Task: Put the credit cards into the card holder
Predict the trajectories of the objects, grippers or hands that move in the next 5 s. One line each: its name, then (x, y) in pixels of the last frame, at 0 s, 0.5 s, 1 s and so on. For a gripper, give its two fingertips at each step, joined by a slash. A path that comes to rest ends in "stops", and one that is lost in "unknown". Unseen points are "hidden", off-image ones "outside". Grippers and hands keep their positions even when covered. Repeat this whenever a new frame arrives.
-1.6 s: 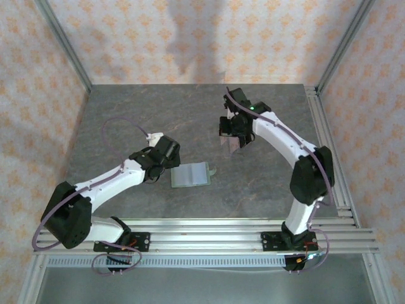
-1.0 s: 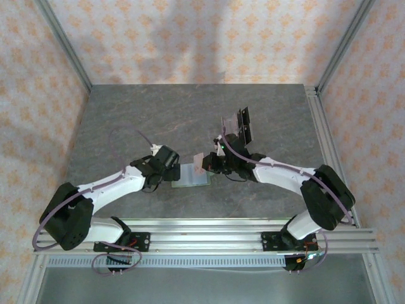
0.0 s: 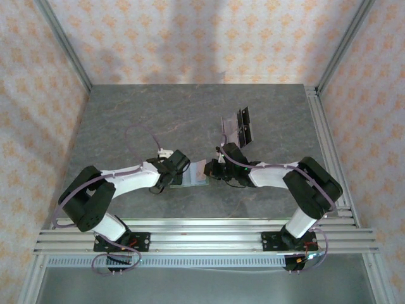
pink credit card: (201, 170) (199, 171) (197, 171) (195, 171) (195, 172) (194, 172) (193, 172) (193, 172) (193, 172) (192, 173) (190, 173)
robot's right gripper: (204, 171)/(204, 171) (199, 168)/(199, 168) (196, 169)/(196, 169) (195, 172)/(195, 172) (195, 173)/(195, 173) (195, 172)/(195, 172) (194, 173)/(194, 173) (192, 173)/(193, 173) (194, 173)/(194, 173) (191, 173)/(191, 173) (189, 171)/(194, 173)

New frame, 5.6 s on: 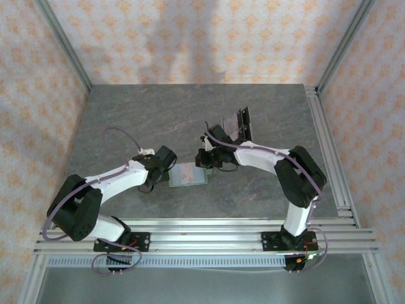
pink credit card: (187, 173) (187, 173) (184, 174) (182, 173) stops
robot's right gripper: (197, 164)/(197, 164) (196, 172)/(196, 172) (191, 172)/(191, 172) (185, 171)/(185, 171) (185, 169)/(185, 169) (187, 169)/(187, 169) (188, 172)/(188, 172) (186, 172)/(186, 172) (181, 171)/(181, 171) (186, 167)/(186, 167) (192, 169)/(192, 169)

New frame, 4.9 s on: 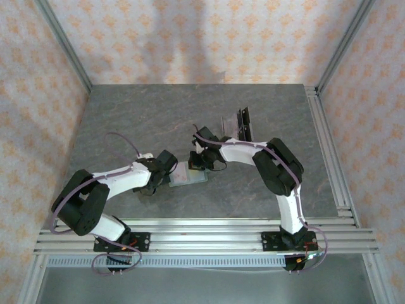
robot's left gripper: (138, 182)/(159, 176) (136, 182)/(157, 176) (137, 181)/(159, 176) (138, 181)/(160, 176) (139, 180)/(161, 176) (139, 180)/(160, 176) (138, 179)/(160, 176) (141, 172)/(164, 168) (146, 173)/(168, 169) (147, 173)/(170, 169) (152, 170)/(175, 167)
robot's right gripper: (190, 168)/(190, 168) (195, 171)/(195, 171) (192, 174)/(192, 174) (191, 177)/(191, 177) (189, 177)/(189, 177) (187, 177)/(187, 177) (184, 174)/(188, 175) (194, 163)/(203, 162) (193, 168)/(201, 166) (192, 171)/(201, 169) (185, 171)/(194, 171)

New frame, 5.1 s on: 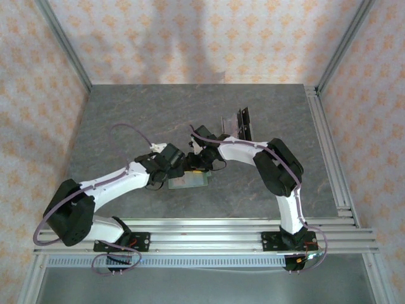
robot's left gripper: (154, 171)/(177, 167) (158, 174)/(181, 172) (163, 179)/(186, 178) (166, 181)/(188, 181) (165, 180)/(187, 180) (163, 180)/(186, 180) (163, 180)/(185, 180) (163, 180)/(185, 180) (163, 180)/(185, 181) (162, 177)/(185, 177) (146, 177)/(169, 172)
robot's right gripper: (185, 171)/(193, 172) (185, 172)/(193, 173) (184, 171)/(192, 172) (184, 171)/(192, 172) (184, 171)/(192, 172) (189, 165)/(198, 167) (188, 166)/(196, 168) (187, 167)/(195, 169) (188, 169)/(196, 172) (177, 163)/(185, 166) (171, 169)/(179, 172)

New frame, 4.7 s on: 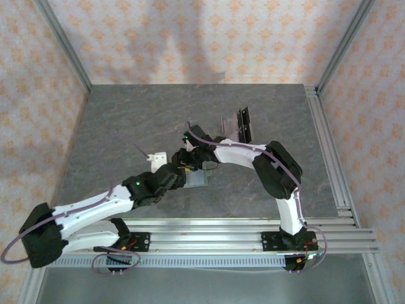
robot's left gripper: (157, 174)/(180, 172) (145, 178)/(168, 173) (145, 169)/(169, 164) (152, 164)/(175, 161) stops
robot's right gripper: (173, 166)/(181, 168) (170, 168)/(179, 171) (209, 127)/(218, 128) (231, 137)/(239, 135) (233, 140)/(240, 138) (233, 139)/(240, 138) (233, 139)/(240, 138) (232, 142)/(238, 140) stops

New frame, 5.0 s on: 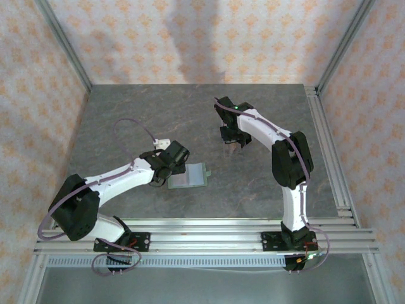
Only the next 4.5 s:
pink credit card: (232, 142) (232, 143) (232, 143) (231, 140) (230, 137) (223, 145) (205, 163) (197, 170) (196, 172) (195, 174)
robot's left gripper: (154, 165)/(177, 163) (154, 165)/(177, 163) (154, 166)/(177, 163) (155, 166)/(177, 163) (154, 166)/(177, 163) (150, 166)/(173, 163) (146, 173)/(169, 172) (149, 175)/(172, 174) (149, 177)/(171, 176) (146, 179)/(168, 177)
robot's right gripper: (232, 141)/(236, 140) (232, 141)/(235, 140) (232, 141)/(235, 140) (233, 140)/(234, 140) (232, 136)/(232, 136) (225, 138)/(225, 138) (206, 166)/(206, 166) (201, 171)/(201, 171) (199, 173)/(199, 173) (198, 175)/(198, 175)

